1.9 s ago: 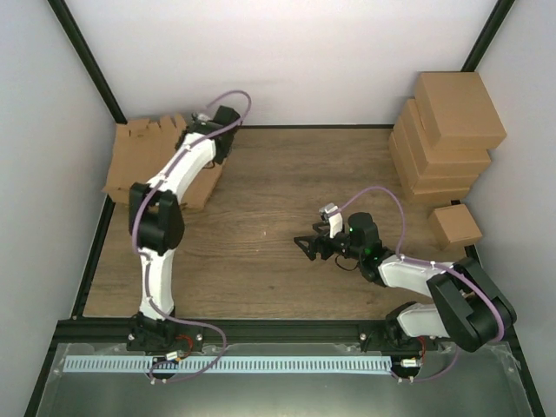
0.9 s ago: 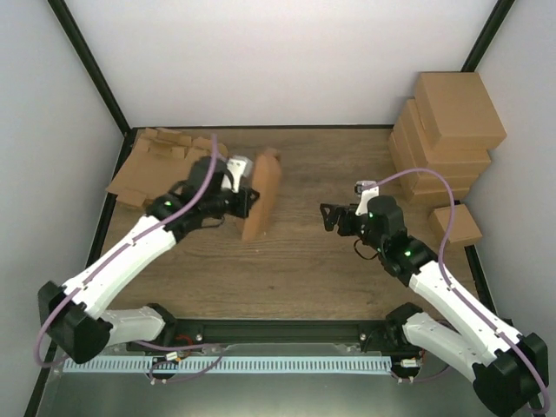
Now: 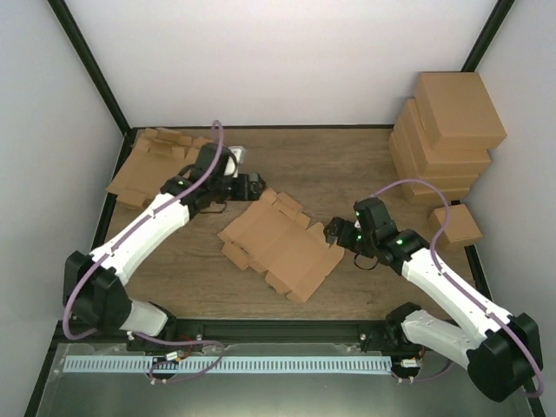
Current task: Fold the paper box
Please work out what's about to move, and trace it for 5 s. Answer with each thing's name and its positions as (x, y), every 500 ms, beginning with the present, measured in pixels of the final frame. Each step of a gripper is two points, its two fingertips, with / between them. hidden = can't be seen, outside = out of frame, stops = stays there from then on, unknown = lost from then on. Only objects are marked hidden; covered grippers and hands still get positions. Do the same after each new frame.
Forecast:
flat cardboard box blank: (281, 245) (281, 245) (281, 245) (280, 245) (281, 244) (288, 235) (291, 239) (292, 241) (294, 241) (296, 241) (291, 237)
robot's left gripper: (240, 185)/(265, 185) (220, 207)/(243, 203) (224, 214)/(242, 211) (237, 218)/(250, 214) (245, 217)/(252, 217) (252, 215)/(253, 215) (260, 211)/(260, 212) (262, 211)/(262, 212) (265, 213)/(266, 214) (268, 215)/(269, 215) (269, 211)/(292, 232)
robot's right gripper: (324, 229)/(352, 240) (309, 261)/(309, 261) (305, 265)/(305, 265) (304, 268)/(304, 268) (304, 268)/(304, 268) (304, 263)/(305, 263) (303, 236)/(308, 236) (297, 208)/(303, 215) (291, 193)/(296, 202) (285, 193)/(288, 199) (286, 198)/(286, 198)

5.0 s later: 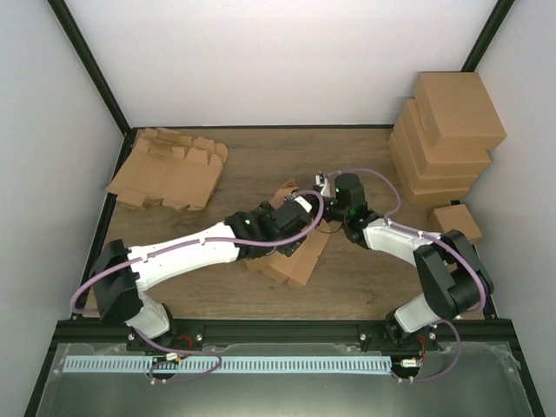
flat cardboard box blank: (290, 237) (292, 248) (294, 248) (302, 258) (310, 263) (309, 263) (306, 264) (306, 263) (307, 253) (308, 258) (309, 260)
robot's left gripper: (270, 210)/(295, 233) (255, 212)/(283, 221) (269, 229)/(286, 236) (269, 232)/(284, 238) (272, 233)/(282, 237) (260, 237)/(274, 242) (247, 247)/(266, 250) (261, 252)/(263, 252) (268, 233)/(269, 233) stops
robot's right gripper: (286, 199)/(286, 199) (290, 214)/(290, 214) (290, 214)/(290, 214) (289, 217)/(291, 218) (290, 209)/(295, 215) (299, 220)/(307, 227) (310, 259)/(310, 259) (311, 272)/(311, 272) (298, 239)/(305, 245) (288, 207)/(296, 217) (284, 209)/(288, 214)

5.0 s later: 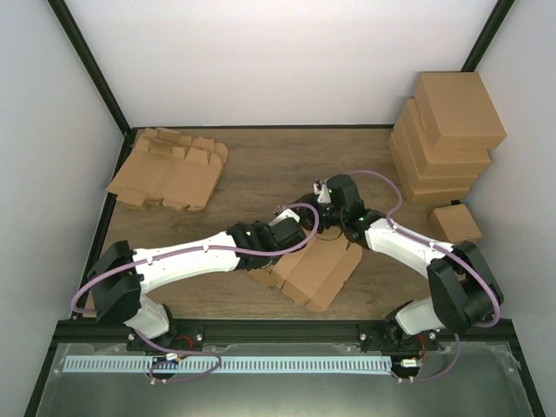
flat cardboard box blank: (309, 260) (300, 264) (300, 264) (300, 264) (300, 264) (302, 264) (308, 260) (311, 250) (315, 246) (318, 252) (307, 244)
robot's left gripper: (269, 233)/(270, 234) (258, 215)/(285, 230) (240, 203)/(266, 206) (236, 221)/(258, 220) (233, 254)/(252, 250) (249, 255)/(257, 253) (256, 256)/(256, 256) (273, 221)/(273, 221) (272, 229)/(272, 229) (277, 232)/(278, 233) (264, 217)/(293, 237)
robot's right gripper: (284, 209)/(288, 214) (286, 214)/(286, 214) (288, 215)/(289, 215) (286, 211)/(289, 214) (290, 230)/(294, 234) (290, 231)/(294, 235) (290, 231)/(293, 235) (279, 207)/(289, 217) (284, 203)/(295, 215) (287, 206)/(294, 213) (288, 215)/(288, 215)

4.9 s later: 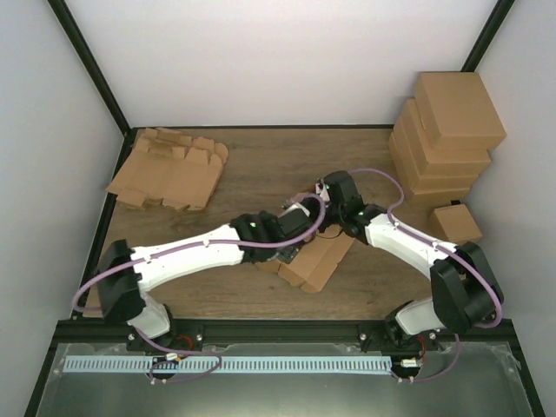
flat cardboard box blank: (308, 244) (300, 246) (284, 236) (281, 242) (282, 243) (283, 245) stops
robot's left gripper: (267, 221)/(292, 241) (245, 213)/(273, 220) (231, 204)/(257, 206) (239, 221)/(263, 223) (251, 232)/(272, 238) (255, 230)/(272, 236) stops
robot's right gripper: (289, 212)/(289, 212) (285, 224)/(285, 224) (270, 210)/(270, 210) (267, 217)/(267, 217) (266, 217)/(266, 218) (267, 219)/(267, 219) (268, 221)/(268, 221) (268, 221)/(271, 224) (291, 216)/(296, 219) (289, 202)/(290, 202) (286, 206)/(286, 206)

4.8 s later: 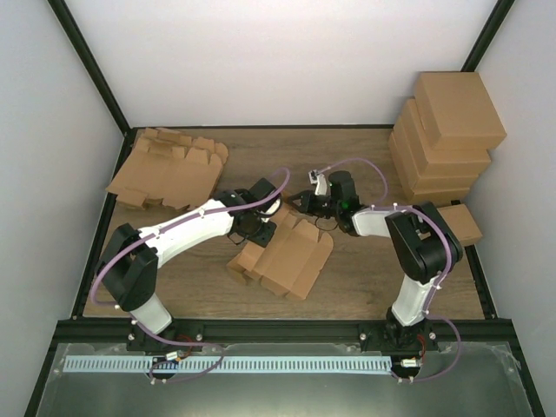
flat cardboard box blank: (282, 248) (284, 252) (285, 254) (287, 256) (288, 256) (288, 255) (289, 255) (291, 257) (292, 260) stops
robot's left gripper: (258, 233)/(269, 238) (259, 235)/(271, 241) (261, 238)/(272, 244) (264, 241)/(274, 247) (264, 240)/(275, 247) (264, 240)/(275, 247) (264, 237)/(275, 243) (267, 238)/(278, 245) stops
robot's right gripper: (287, 201)/(287, 201) (285, 209)/(285, 209) (287, 213)/(287, 213) (290, 217)/(290, 217) (298, 213)/(308, 211) (295, 207)/(303, 204) (297, 205)/(298, 205) (308, 211)/(308, 211) (313, 218)/(314, 218) (309, 224)/(310, 224) (306, 235)/(306, 235)

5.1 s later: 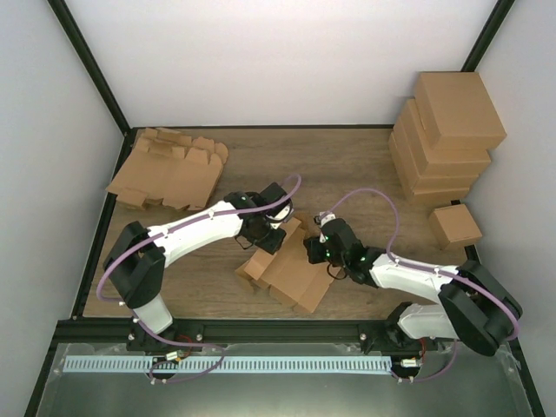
flat cardboard box blank: (290, 263) (290, 262) (291, 263) (292, 264) (293, 268) (295, 274) (290, 278) stops
robot's left gripper: (268, 241)/(279, 247) (269, 241)/(279, 247) (269, 240)/(279, 247) (269, 240)/(279, 247) (272, 244)/(282, 251) (273, 248)/(283, 256) (266, 250)/(275, 259) (263, 250)/(274, 259) (267, 247)/(278, 257) (270, 246)/(281, 254) (272, 244)/(282, 252)
robot's right gripper: (304, 242)/(307, 242) (302, 237)/(313, 234) (318, 192)/(325, 193) (302, 215)/(302, 215) (306, 226)/(308, 226) (309, 232)/(312, 230) (304, 235)/(307, 232) (301, 235)/(305, 232) (300, 237)/(303, 235) (301, 238)/(304, 236) (305, 243)/(310, 241)

